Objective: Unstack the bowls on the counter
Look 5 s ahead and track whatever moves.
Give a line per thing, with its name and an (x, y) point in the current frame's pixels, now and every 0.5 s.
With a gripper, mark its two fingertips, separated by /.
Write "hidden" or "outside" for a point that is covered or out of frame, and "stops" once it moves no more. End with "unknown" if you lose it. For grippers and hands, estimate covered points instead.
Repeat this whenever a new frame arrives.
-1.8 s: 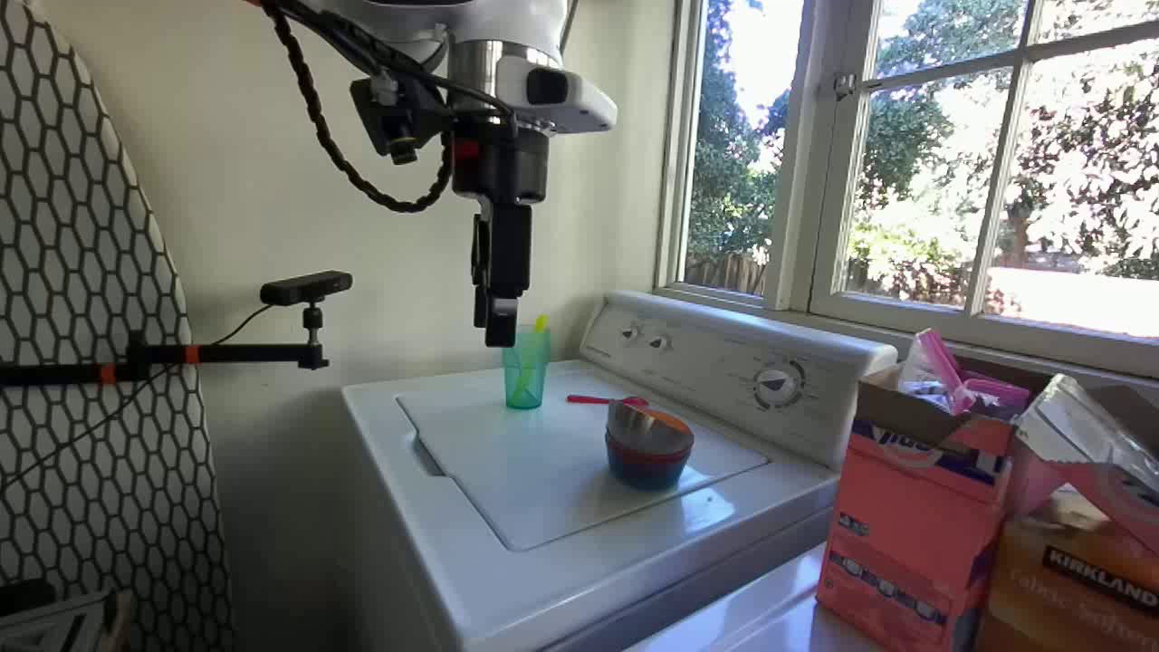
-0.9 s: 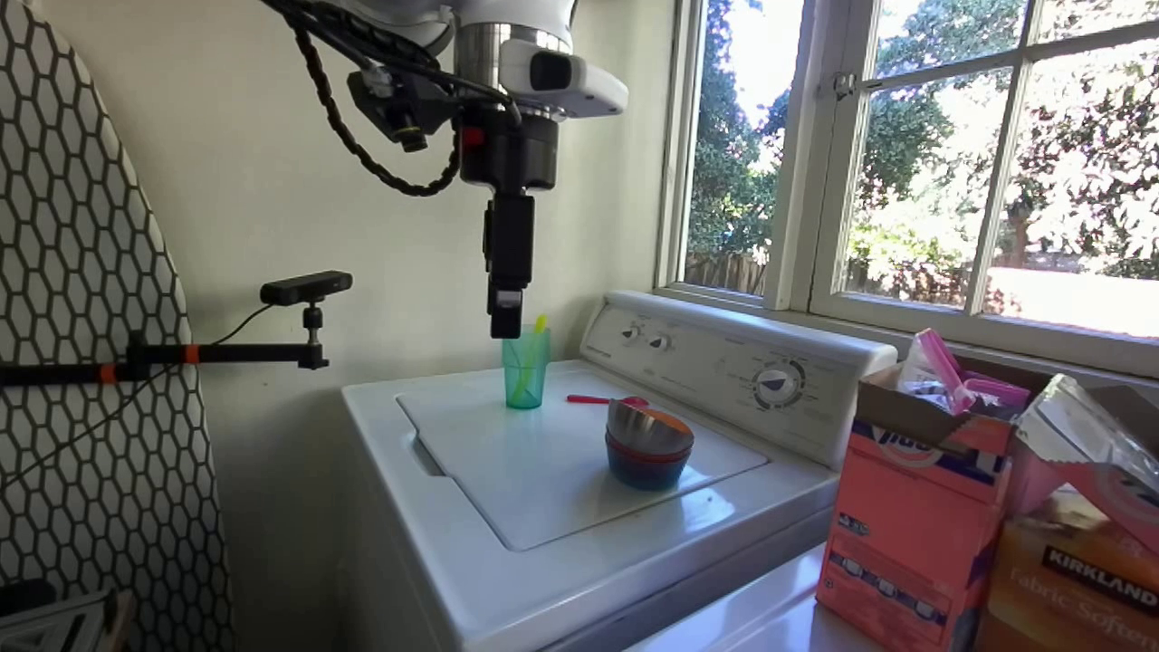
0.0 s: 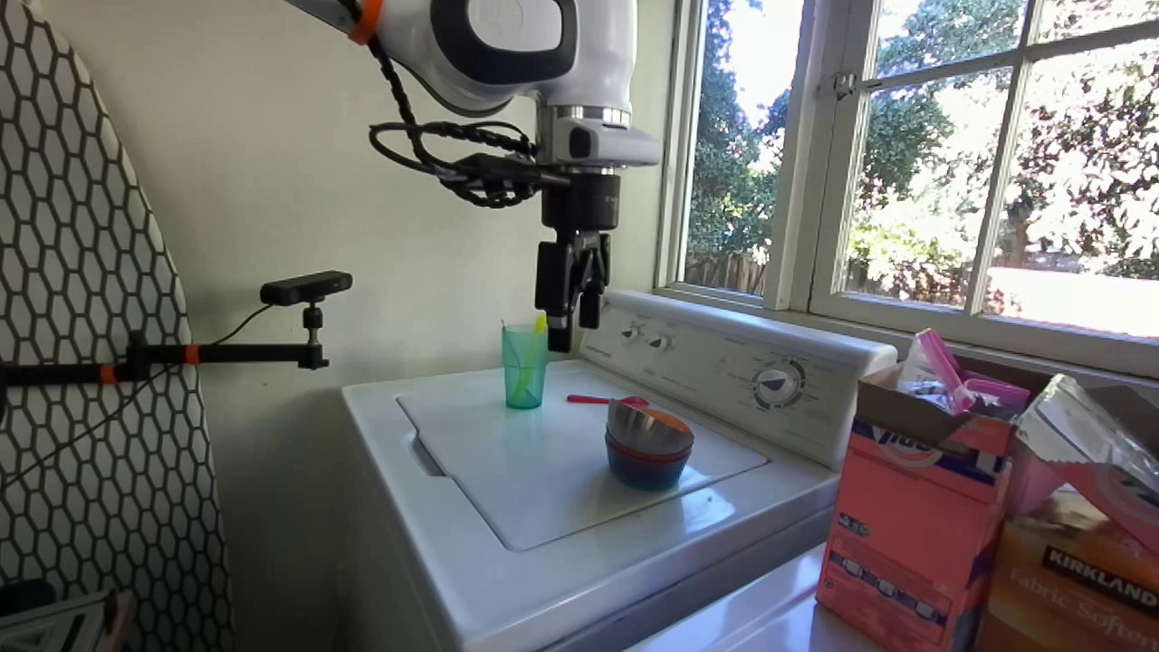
silver metal bowl: (646, 433) (646, 433) (646, 433) (646, 433) (646, 433) (644, 420) (633, 382) (617, 333) (601, 284) (609, 275) (646, 272)
gripper: (562, 353)/(588, 331) (600, 403)/(621, 377) (608, 422)/(627, 395) (617, 422)/(634, 398) (629, 427)/(639, 411) (637, 421)/(637, 420) (627, 413)/(628, 413) (630, 326)/(630, 325) (610, 283)/(610, 282) (617, 271)/(617, 270) (656, 268)/(656, 267)

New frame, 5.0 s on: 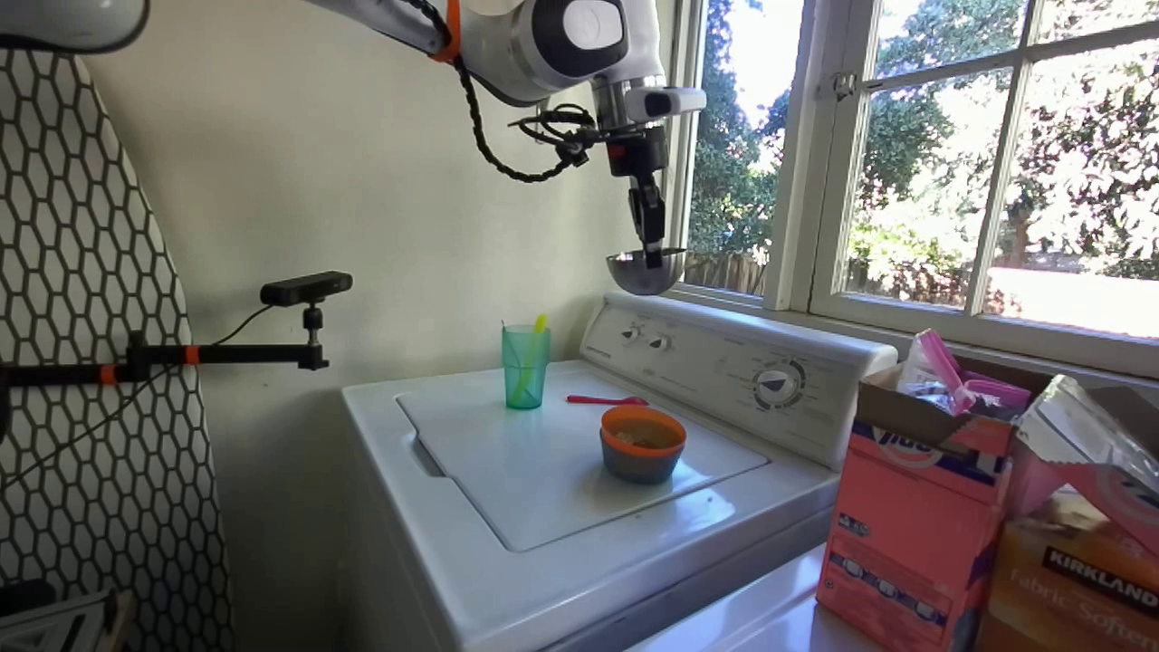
silver metal bowl: (646, 272) (655, 294) (661, 319) (655, 350) (647, 368) (640, 381) (642, 391) (643, 397) stops
gripper: (656, 268)/(656, 267) (671, 304)/(671, 304) (670, 318)/(669, 317) (663, 352)/(663, 352) (654, 366)/(654, 366) (645, 384)/(645, 384) (652, 395)/(652, 395) (659, 394)/(658, 393) (659, 397)/(658, 397) (666, 398)/(655, 392) (680, 349)/(654, 341)

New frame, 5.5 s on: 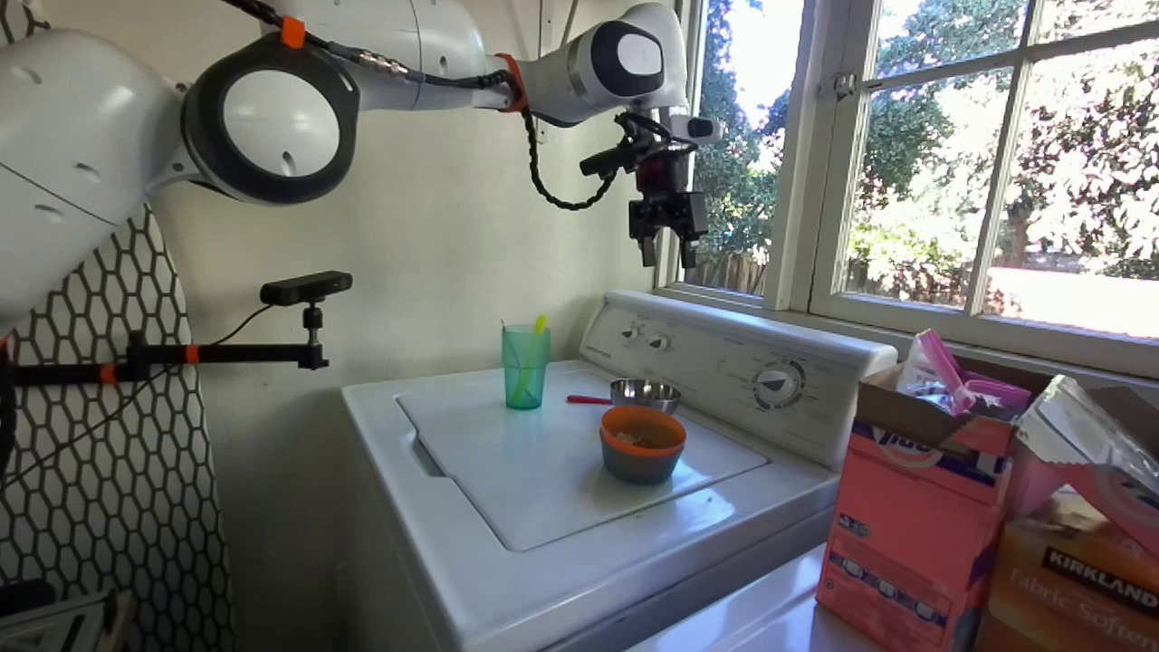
gripper: (690, 268)/(653, 268) (706, 258)/(665, 264) (675, 286)/(629, 287) (626, 336)/(577, 332) (609, 377)/(555, 364) (622, 376)/(563, 368) (639, 378)/(577, 378) (627, 398)/(567, 396) (618, 417)/(561, 410) (616, 426)/(565, 413) (608, 425)/(576, 417)

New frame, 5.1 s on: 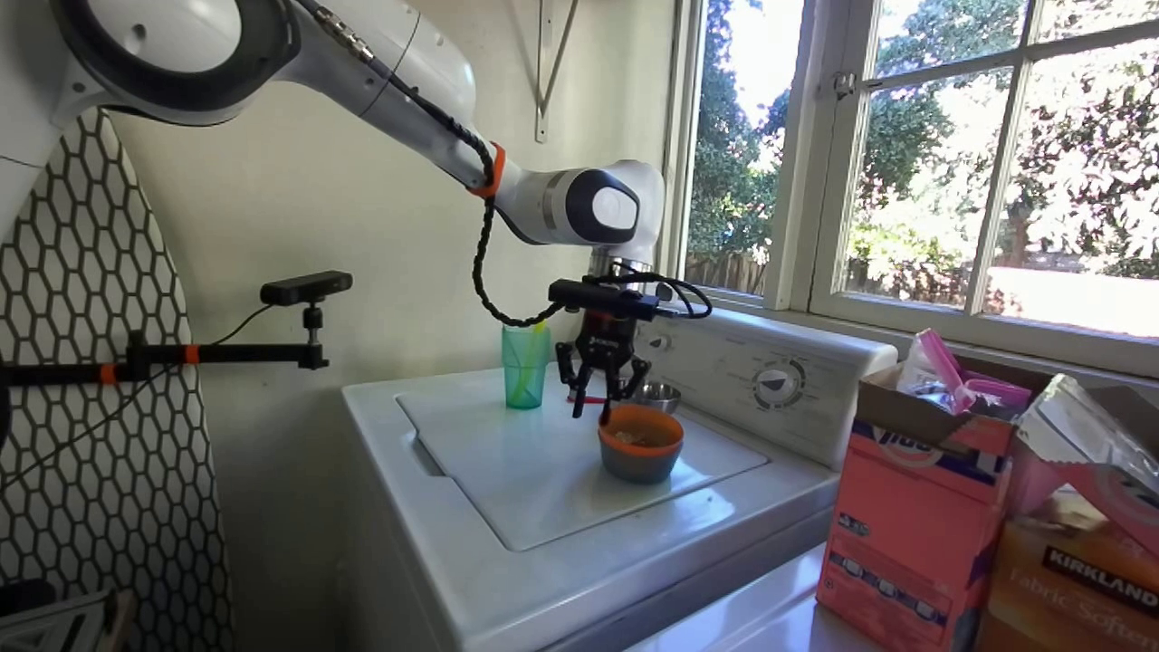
orange plastic bowl: (641, 440) (632, 439) (641, 418) (659, 381) (692, 367) (702, 364) (718, 367) (722, 388) (715, 403) (715, 416) (714, 429)
gripper: (605, 425)/(579, 418) (595, 420)/(593, 420) (606, 401)/(603, 400) (621, 363)/(618, 364) (652, 356)/(650, 356) (661, 355)/(659, 355) (680, 353)/(677, 353) (687, 375)/(685, 375) (679, 389)/(677, 390) (682, 402)/(679, 402) (682, 411)/(680, 411)

